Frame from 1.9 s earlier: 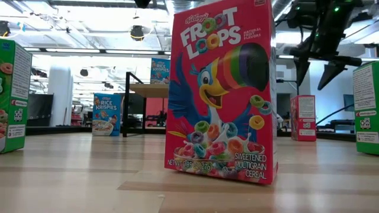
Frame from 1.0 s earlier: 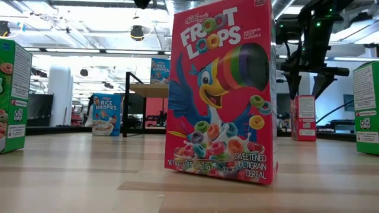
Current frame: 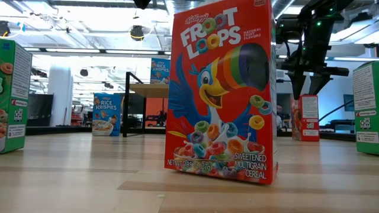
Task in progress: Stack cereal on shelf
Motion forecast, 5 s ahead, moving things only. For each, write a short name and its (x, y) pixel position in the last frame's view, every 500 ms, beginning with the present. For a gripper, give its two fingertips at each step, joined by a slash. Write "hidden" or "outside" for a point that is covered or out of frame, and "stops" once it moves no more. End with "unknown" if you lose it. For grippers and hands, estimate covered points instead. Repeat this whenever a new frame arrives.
red Froot Loops cereal box: (305, 118) (308, 117) (303, 102) (296, 82) (289, 63) (276, 50) hidden hidden hidden hidden hidden
robot's right gripper: (296, 99)/(309, 100) (297, 97)/(311, 98) (294, 83)/(307, 84) (288, 64)/(300, 66) (281, 44)/(292, 47) (273, 34)/(282, 38) (262, 24)/(269, 29) (257, 28)/(262, 31) (251, 40)/(252, 41) (252, 41)/(249, 41) (247, 42)/(246, 42)

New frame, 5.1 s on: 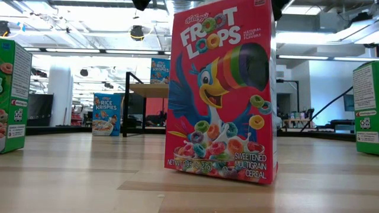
robot's right gripper: (246, 41)/(245, 41) (248, 38)/(248, 40) (251, 54)/(250, 56) (250, 54)/(250, 56) (250, 54)/(250, 57) (249, 54)/(249, 56) (247, 53)/(247, 56) (247, 53)/(247, 55) (249, 41)/(251, 46) (268, 52)/(268, 58) (254, 63)/(256, 68)

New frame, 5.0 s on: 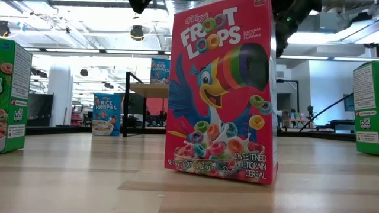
robot's right gripper: (254, 63)/(256, 68) (247, 62)/(250, 67) (244, 80)/(249, 82) (242, 79)/(247, 80) (239, 77)/(244, 79) (237, 75)/(246, 76) (235, 73)/(245, 76) (233, 70)/(245, 75) (228, 74)/(241, 79) (226, 77)/(238, 82) (222, 73)/(235, 79)

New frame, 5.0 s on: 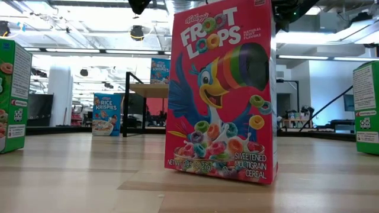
robot's left gripper: outside outside outside outside (166, 6)/outside (168, 2)/outside outside outside (194, 37)/(196, 12) (193, 67)/(202, 55) (188, 74)/(197, 67)
robot's right gripper: (222, 73)/(235, 79) (224, 76)/(236, 81) (224, 60)/(234, 69) (230, 29)/(237, 43) (231, 16)/(236, 32) (231, 9)/(236, 28) outside outside outside outside outside

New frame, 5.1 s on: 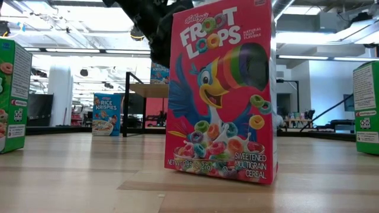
robot's left gripper: (188, 76)/(197, 70) (187, 84)/(196, 79) (189, 89)/(198, 85) (190, 89)/(197, 85) (191, 88)/(196, 85) (191, 88)/(196, 85) (193, 87)/(196, 85) (203, 73)/(206, 68) (204, 46)/(206, 42) (196, 34)/(198, 31) (188, 40)/(189, 37)

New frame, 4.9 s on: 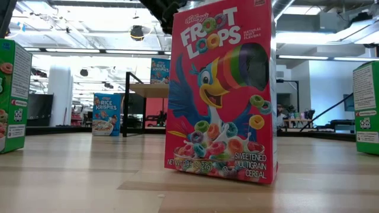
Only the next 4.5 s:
robot's left gripper: (188, 40)/(189, 38) (189, 38)/(190, 36) (190, 51)/(191, 49) (190, 59)/(191, 57) (193, 61)/(194, 58) (190, 64)/(192, 62) (189, 65)/(192, 63) (187, 62)/(191, 62) (197, 57)/(200, 54) (207, 68)/(210, 66)

